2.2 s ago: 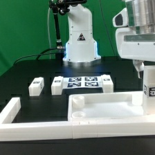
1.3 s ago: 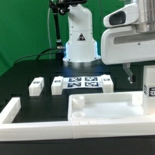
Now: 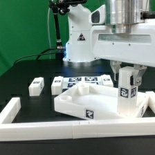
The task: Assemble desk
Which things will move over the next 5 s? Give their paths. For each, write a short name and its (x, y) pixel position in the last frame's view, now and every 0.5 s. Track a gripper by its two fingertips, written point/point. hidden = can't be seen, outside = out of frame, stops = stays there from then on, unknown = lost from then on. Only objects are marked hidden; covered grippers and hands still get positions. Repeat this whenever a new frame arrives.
white square tabletop: (102, 101) (104, 103) (107, 105) (108, 106) stops
white tagged desk leg: (128, 91) (139, 89) (146, 88) (148, 88) stops
gripper: (123, 81)/(134, 84) (133, 80)/(148, 82) (133, 78)/outside (131, 72)/outside (130, 64)/outside (130, 61)/outside (128, 51)/outside (124, 55)/(154, 54) (108, 64)/(133, 63) (103, 68)/(126, 67) (98, 73)/(120, 72)

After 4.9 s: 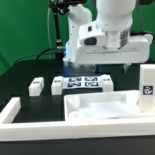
white tagged desk leg: (107, 84) (107, 84) (107, 84) (107, 84) (107, 84) (107, 84) (107, 84) (107, 82) (105, 79) (95, 64) (93, 59)
gripper: (99, 74)/(121, 73) (97, 74)/(119, 73) (97, 78)/(118, 77) (98, 83)/(119, 83) (97, 84)/(118, 84) (99, 85)/(120, 86) (101, 86)/(116, 87) (104, 86)/(113, 86) (101, 81)/(111, 81) (83, 61)/(93, 61) (86, 60)/(97, 60)

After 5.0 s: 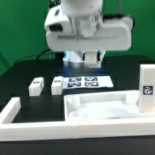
white tagged desk leg: (93, 59) (85, 50) (88, 57) (90, 65) (71, 83) (72, 84) (74, 87) (75, 90) (75, 92) stops
gripper: (86, 60)/(97, 60) (77, 45)/(89, 43) (79, 49)/(92, 47) (83, 54)/(96, 52) (65, 69)/(78, 69) (65, 71)/(78, 71) (66, 73)/(80, 74) (71, 80)/(85, 80) (69, 81)/(83, 82) (63, 81)/(90, 82) (61, 80)/(91, 82)

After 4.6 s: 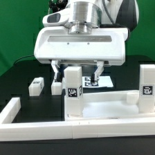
white tagged desk leg: (147, 89) (147, 89) (147, 89) (147, 89) (148, 89) (148, 89) (149, 90) stops
white tagged desk leg: (74, 92) (74, 92) (74, 92) (74, 92) (74, 92) (74, 92) (75, 92) (77, 93) stops
gripper: (62, 80)/(91, 82) (60, 77)/(90, 78) (58, 72)/(88, 72) (62, 76)/(91, 75) (63, 77)/(86, 77) (69, 77)/(80, 78) (72, 77)/(75, 79) (74, 77)/(75, 80) (75, 78)/(93, 82) (65, 80)/(93, 79) (62, 81)/(92, 79)

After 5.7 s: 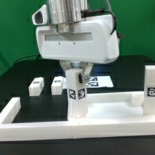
gripper: (73, 80)/(82, 81) (79, 80)/(80, 83) (74, 79)/(86, 84) (69, 81)/(93, 82) (61, 84)/(91, 81) (69, 83)/(82, 83) (70, 81)/(77, 84) (73, 81)/(72, 84) (73, 80)/(82, 85) (70, 82)/(90, 85) (64, 84)/(94, 82)

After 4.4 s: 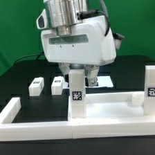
gripper: (71, 82)/(89, 85) (62, 84)/(92, 82) (70, 84)/(84, 83) (72, 83)/(82, 84) (79, 80)/(79, 84) (81, 81)/(77, 85) (83, 80)/(76, 87) (86, 70)/(78, 78) (96, 61)/(91, 67) (109, 58)/(110, 64) (111, 59)/(113, 66)

